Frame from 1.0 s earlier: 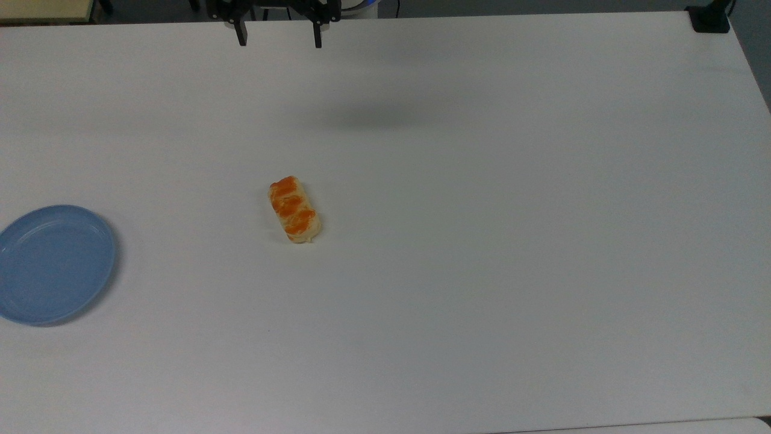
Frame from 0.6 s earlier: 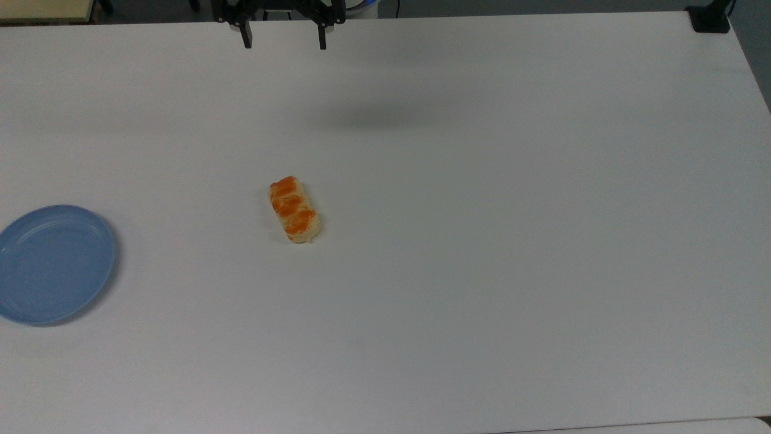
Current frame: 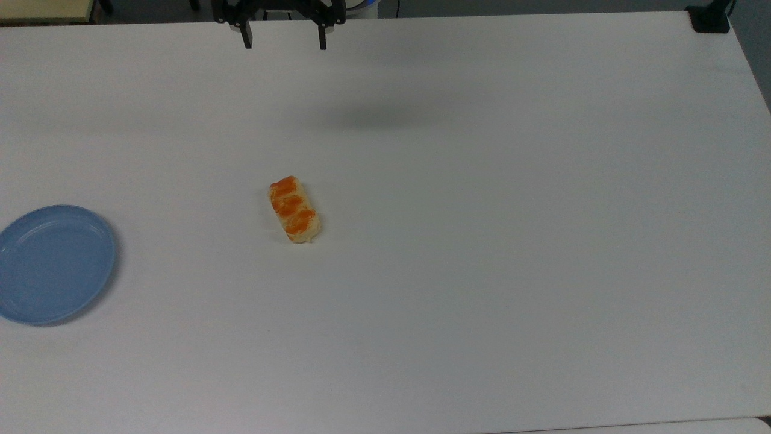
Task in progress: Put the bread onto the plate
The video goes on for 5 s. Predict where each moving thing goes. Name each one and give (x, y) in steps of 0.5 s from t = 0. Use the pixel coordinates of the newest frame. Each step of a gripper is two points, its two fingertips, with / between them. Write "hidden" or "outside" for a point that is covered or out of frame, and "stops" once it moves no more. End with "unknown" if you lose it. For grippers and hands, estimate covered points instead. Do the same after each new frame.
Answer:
golden braided bread: (294, 210) (294, 210) (294, 210) (294, 210) (294, 210) (294, 210) (294, 210) (291, 211) (202, 197) (87, 196) (41, 229)
gripper: (254, 48)/(320, 48) (254, 49)/(320, 47) (249, 46)/(315, 44) (236, 45)/(302, 45) (241, 84)/(302, 78) (250, 156)/(306, 148) (262, 201)/(314, 192) (277, 214)/(307, 209) (203, 196)/(220, 197) (86, 190)/(100, 193) (41, 225)/(54, 229)

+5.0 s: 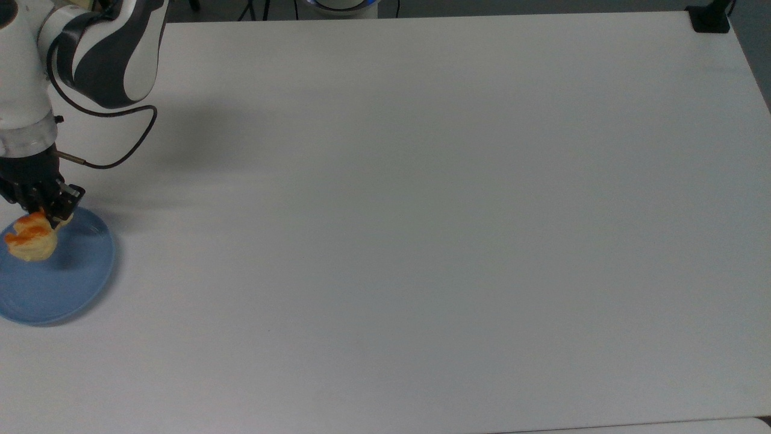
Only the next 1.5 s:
golden braided bread: (39, 230) (50, 245) (55, 252) (55, 252)
gripper: (41, 226)/(55, 230) (47, 240)/(68, 247) (20, 230)/(76, 246) (51, 126)/(107, 146)

